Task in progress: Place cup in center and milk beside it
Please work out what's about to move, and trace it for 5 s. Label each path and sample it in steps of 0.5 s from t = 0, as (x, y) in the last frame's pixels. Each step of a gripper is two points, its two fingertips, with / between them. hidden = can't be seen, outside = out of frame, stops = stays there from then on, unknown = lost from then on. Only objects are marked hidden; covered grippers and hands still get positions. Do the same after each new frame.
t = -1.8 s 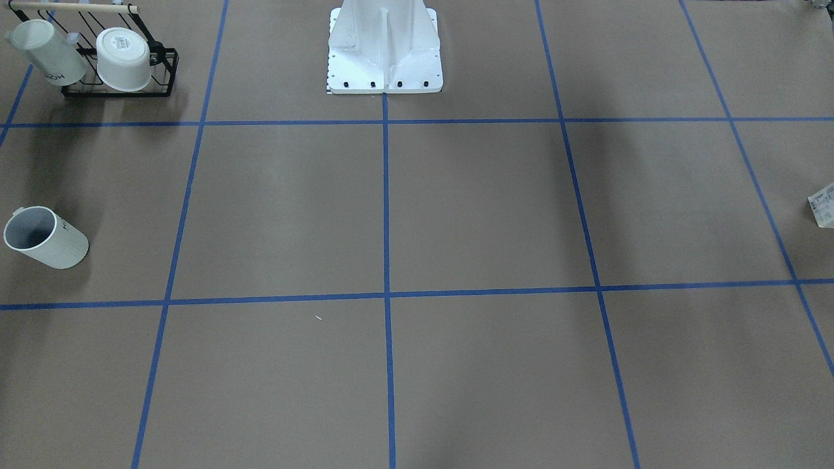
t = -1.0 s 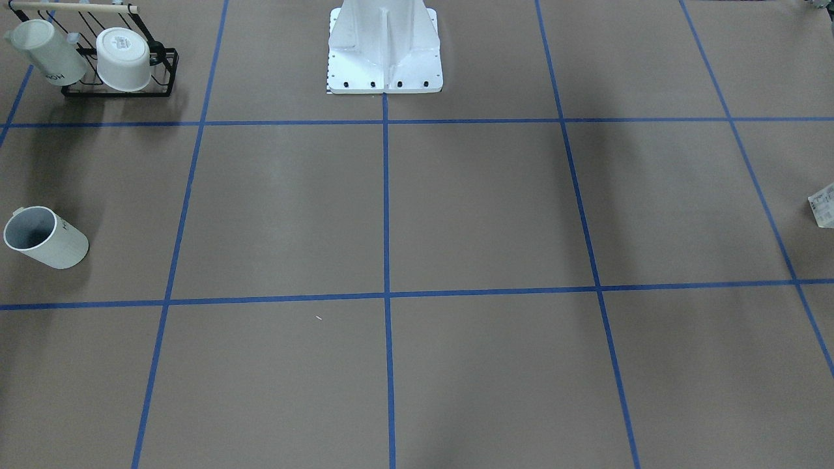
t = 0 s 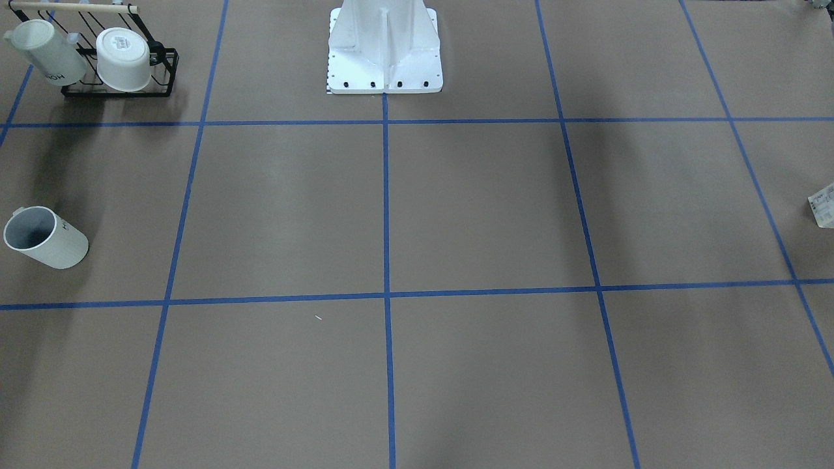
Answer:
white cup: (47, 237) (47, 237) (80, 241) (134, 247) (200, 255) (348, 274) (369, 280) (389, 286) (399, 289) stops
robot's right gripper: outside (33, 229)/outside (40, 241)/outside (23, 245)/(20, 245) (182, 253)/(180, 253) (325, 266)/(323, 266) (366, 277)/(364, 277) (382, 287)/(359, 284) (336, 275)/(284, 269) (310, 264)/(259, 257) (305, 259)/(254, 253)

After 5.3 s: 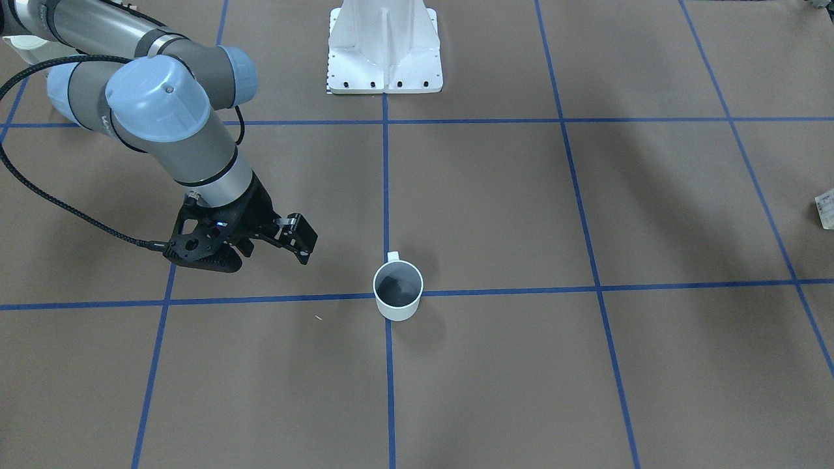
blue and white milk carton: (829, 208) (774, 225) (713, 240) (558, 242) (482, 249) (444, 259) stops
robot's left gripper: outside outside (747, 230)/(722, 228) (576, 229)/(550, 229) (482, 237)/(457, 239) (490, 240)/(441, 243) (599, 211)/(542, 208) (794, 202)/(731, 190) outside/(796, 181) outside/(814, 187) outside/(815, 189)
robot's right gripper: (304, 258)/(253, 252) (297, 251)/(246, 245) (216, 228)/(165, 224) (76, 199)/(17, 199) (31, 187)/outside (31, 189)/outside (32, 193)/outside (23, 213)/outside outside outside outside

